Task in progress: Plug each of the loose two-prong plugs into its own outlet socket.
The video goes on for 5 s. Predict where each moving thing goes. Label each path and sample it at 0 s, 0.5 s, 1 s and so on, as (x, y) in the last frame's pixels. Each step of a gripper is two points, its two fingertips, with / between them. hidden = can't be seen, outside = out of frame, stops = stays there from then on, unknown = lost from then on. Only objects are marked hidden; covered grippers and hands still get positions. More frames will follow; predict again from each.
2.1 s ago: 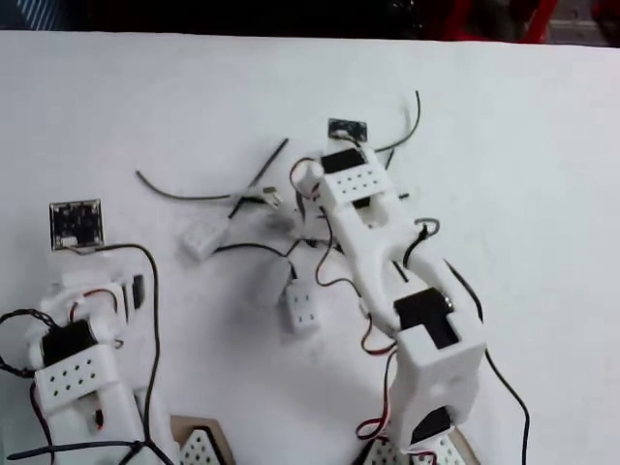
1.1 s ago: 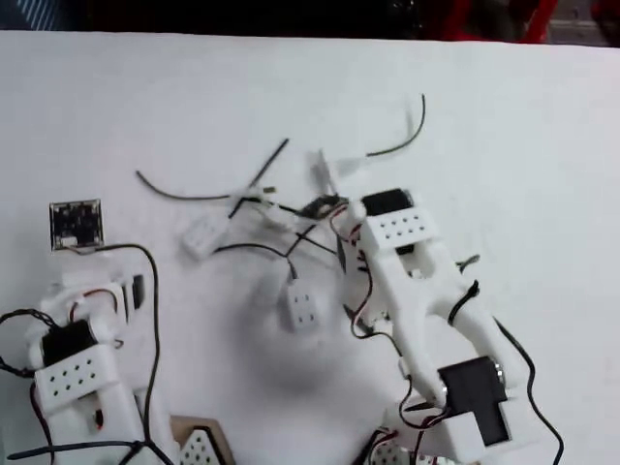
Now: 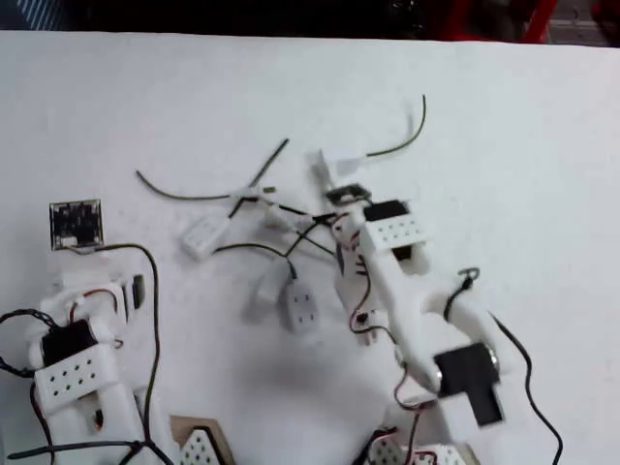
white two-prong plug with black cord: (368, 326) (372, 327) (370, 325) (368, 304) (366, 283) (361, 276) (348, 315) (342, 329) (338, 326) hidden hidden
right gripper: (358, 321)/(376, 315) (358, 324)/(372, 317) (357, 322)/(368, 317) (356, 304)/(366, 300) (354, 287)/(365, 282) (350, 281)/(361, 276) (340, 315)/(351, 308) (337, 328)/(348, 321) (334, 328)/(344, 321) (337, 334)/(348, 327) (342, 341)/(353, 334)

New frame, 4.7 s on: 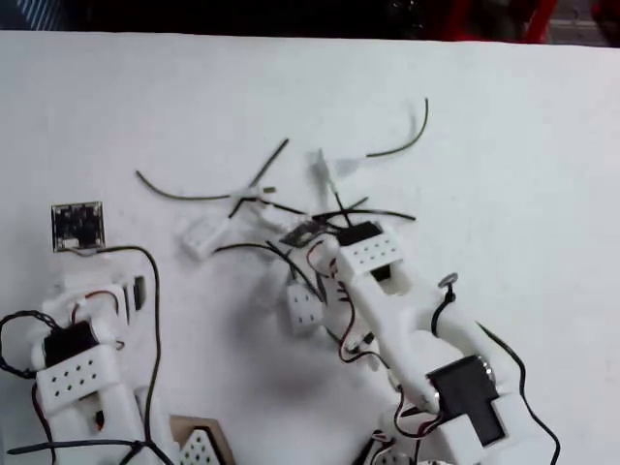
white two-prong plug with black cord: (277, 222) (277, 222) (277, 222) (270, 226) (264, 229) stops
white outlet socket with black cord: (273, 281) (273, 281) (273, 281) (273, 281) (273, 281) (273, 281) (273, 281) (271, 278) (266, 271) (261, 263) (259, 260)
left gripper: (139, 282)/(129, 286) (139, 282)/(129, 286) (139, 282)/(129, 286) (139, 282)/(129, 286) (139, 282)/(129, 286) (176, 286)/(161, 286) (237, 292)/(214, 287) (272, 290)/(245, 279) (265, 276)/(242, 261) (259, 262)/(240, 243) (262, 277)/(250, 263)
right gripper: (339, 337)/(350, 330) (344, 343)/(355, 337) (354, 362)/(364, 356) (351, 362)/(362, 356) (344, 327)/(355, 320) (355, 281)/(368, 277) (379, 245)/(397, 246) (395, 223)/(415, 227) stops

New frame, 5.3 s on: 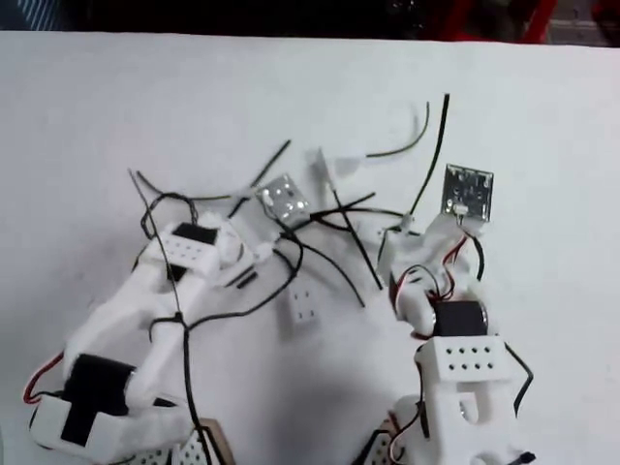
white two-prong plug with black cord: (405, 228) (405, 228) (378, 234) (344, 243) (308, 258) (273, 274) (245, 286) (243, 287) (241, 287) stops
white outlet socket with black cord: (258, 254) (250, 287) (246, 294) (244, 295) (243, 296) (243, 297) stops
left gripper: (260, 277)/(252, 269) (261, 297)/(254, 286) (232, 283)/(220, 276) (205, 264)/(189, 262) (220, 263)/(202, 263) (236, 261)/(216, 264) (238, 256)/(217, 262) (186, 241)/(170, 247) (168, 242)/(155, 248) (159, 247)/(147, 253) (155, 249)/(144, 255)
right gripper: (394, 228)/(416, 232) (394, 228)/(416, 232) (367, 233)/(389, 236) (333, 243)/(355, 243) (299, 260)/(319, 257) (265, 277)/(283, 271) (237, 291)/(255, 282) (237, 292)/(255, 283) (235, 294)/(250, 284) (232, 295)/(244, 286) (232, 297)/(243, 288)

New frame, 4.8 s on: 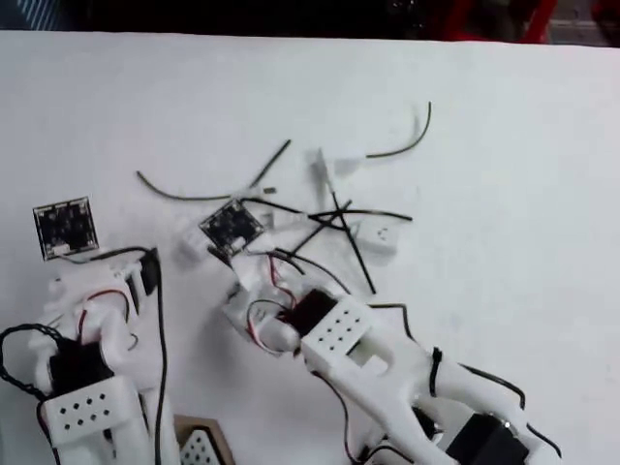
white two-prong plug with black cord: (239, 289) (239, 292) (238, 296) (240, 299) (243, 302) (243, 303) (244, 305) (244, 307) (236, 294) (231, 255) (266, 180)
white outlet socket with black cord: (242, 302) (242, 302) (242, 302) (242, 302) (242, 302) (245, 304) (249, 306) (252, 308) (247, 301) (246, 270) hidden
right gripper: (232, 295)/(244, 287) (232, 298)/(243, 289) (231, 301)/(241, 290) (232, 305)/(241, 293) (233, 308)/(241, 295) (236, 311)/(242, 297) (239, 313)/(244, 298) (242, 314)/(246, 300) (236, 303)/(242, 289) (232, 266)/(241, 254) (270, 194)/(281, 184)

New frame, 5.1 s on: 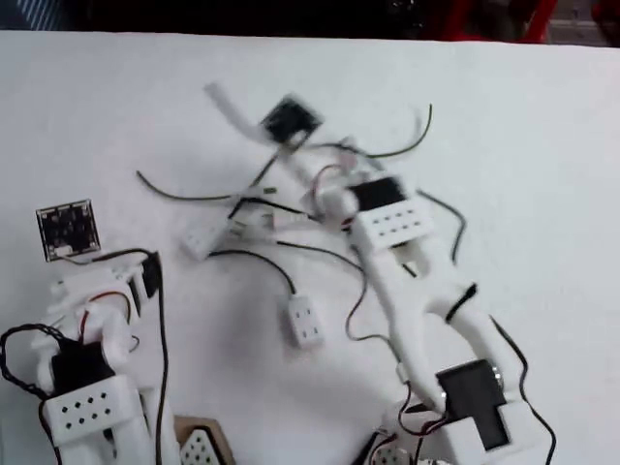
white two-prong plug with black cord: (294, 162) (352, 131) (349, 136) (309, 137) stops
white two-prong plug with black cord: (257, 234) (257, 234) (257, 234) (257, 234) (257, 234) (257, 234) (270, 225) (334, 209) (364, 224) (395, 239) (417, 242)
white outlet socket with black cord: hidden (352, 155) (351, 139) (334, 133) stops
right gripper: (298, 177)/(310, 169) (355, 161)/(366, 154) (356, 162)/(373, 151) (345, 200)/(366, 190) (298, 245)/(320, 233) (300, 263)/(319, 249) (317, 255)/(328, 247) (368, 252)/(379, 246) (387, 255)/(398, 250) (406, 258)/(418, 254) (419, 234)/(431, 232)

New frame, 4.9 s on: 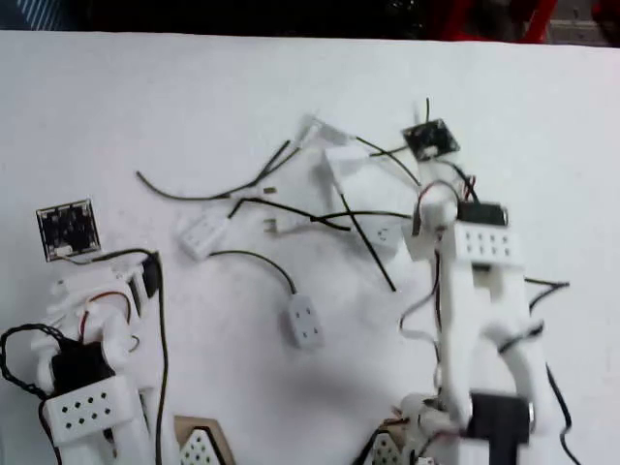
white two-prong plug with black cord: (417, 242) hidden (423, 218) (405, 208) (389, 201) (387, 218) (387, 236) (387, 236) (385, 236) (399, 250) (418, 267)
right gripper: (418, 236)/(430, 233) (423, 227)/(434, 226) (421, 220)/(433, 220) (399, 205)/(411, 210) (383, 194)/(393, 204) (378, 197)/(393, 212) (389, 207)/(414, 214) (405, 217)/(413, 199) (387, 238)/(391, 214) (397, 257)/(403, 238) (414, 276)/(423, 261)

